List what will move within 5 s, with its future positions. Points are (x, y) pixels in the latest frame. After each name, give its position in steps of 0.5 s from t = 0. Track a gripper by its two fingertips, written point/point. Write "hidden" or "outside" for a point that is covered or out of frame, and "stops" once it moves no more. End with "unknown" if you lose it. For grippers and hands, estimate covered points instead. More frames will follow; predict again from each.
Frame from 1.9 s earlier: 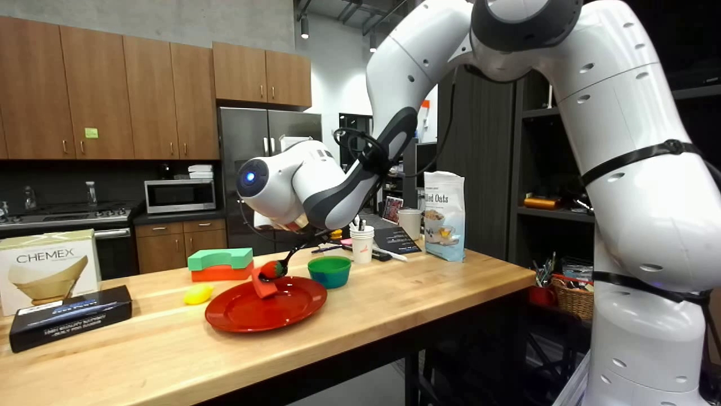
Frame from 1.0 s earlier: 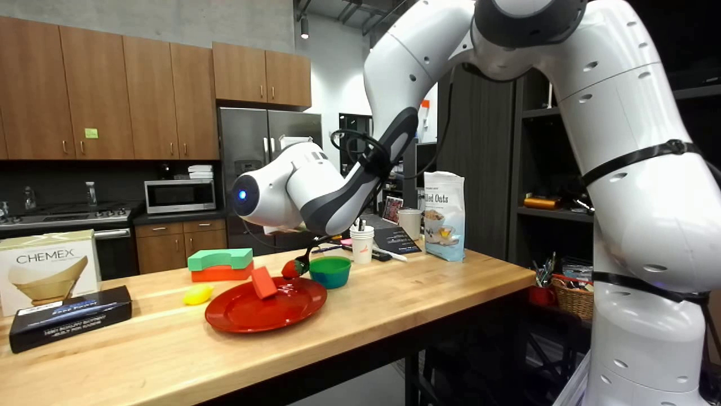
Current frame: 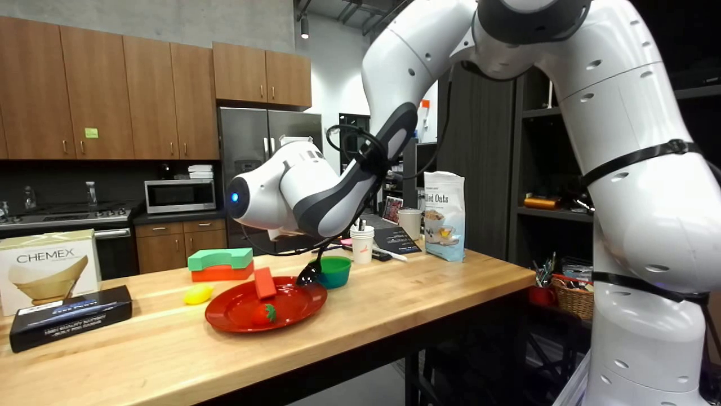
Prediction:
red toy strawberry: (264, 314) (265, 314) (266, 314) (266, 314) (266, 314) (266, 314) (266, 314) (266, 314) (273, 311) (289, 299) (287, 294)
black slotted spoon: (314, 265) (307, 275) (300, 275) (296, 265) (292, 271) (281, 282) (278, 278) (275, 280) (270, 295) (282, 302) (293, 301)
gripper: (343, 221)/(349, 225) (348, 249)/(354, 253) (340, 251)/(345, 256) (335, 237)/(340, 242) (330, 244)/(335, 249) (323, 255)/(328, 259) (312, 245)/(318, 249) (303, 238)/(310, 242) (302, 256)/(309, 260) (311, 269)/(318, 272) (320, 266)/(327, 268)

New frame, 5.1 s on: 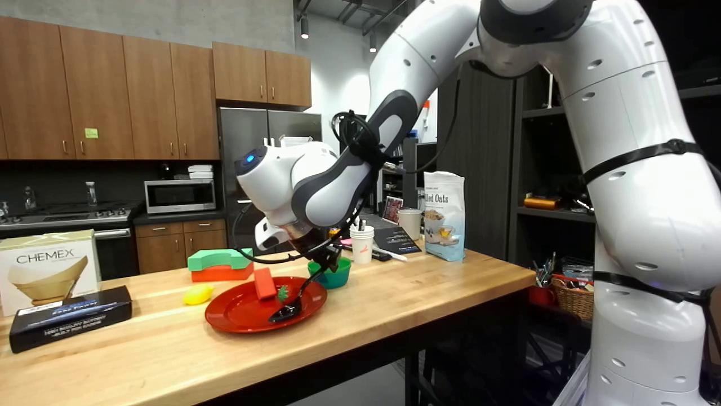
black slotted spoon: (295, 301) (303, 297) (311, 293) (311, 291) (303, 290) (289, 290) stops
gripper: (327, 267)/(335, 269) (350, 259)/(356, 260) (350, 258)/(357, 259) (350, 261)/(355, 263) (342, 257)/(348, 259) (318, 258)/(324, 261) (315, 245)/(321, 247) (316, 247)/(322, 250) (313, 259)/(317, 263) (317, 255)/(320, 259) (316, 239)/(317, 243)

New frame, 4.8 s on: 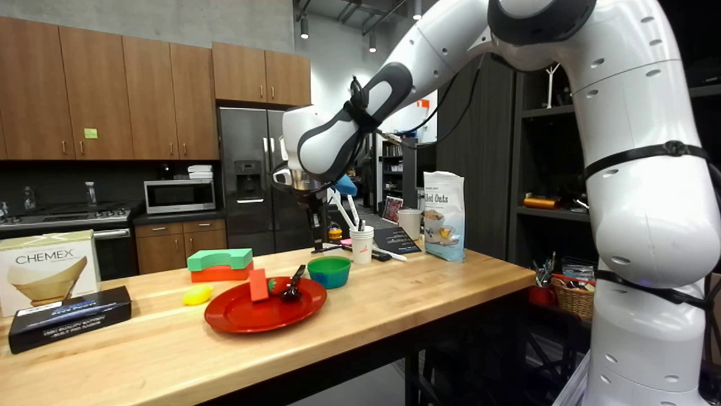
gripper: (318, 244)/(319, 249) (315, 237)/(316, 242) (328, 248)/(328, 254) (353, 247)/(353, 253) (354, 224)/(354, 231) (353, 222)/(354, 233) (340, 214)/(342, 231) (343, 224)/(348, 236) (350, 221)/(357, 233) (351, 217)/(356, 232) (348, 215)/(351, 231)

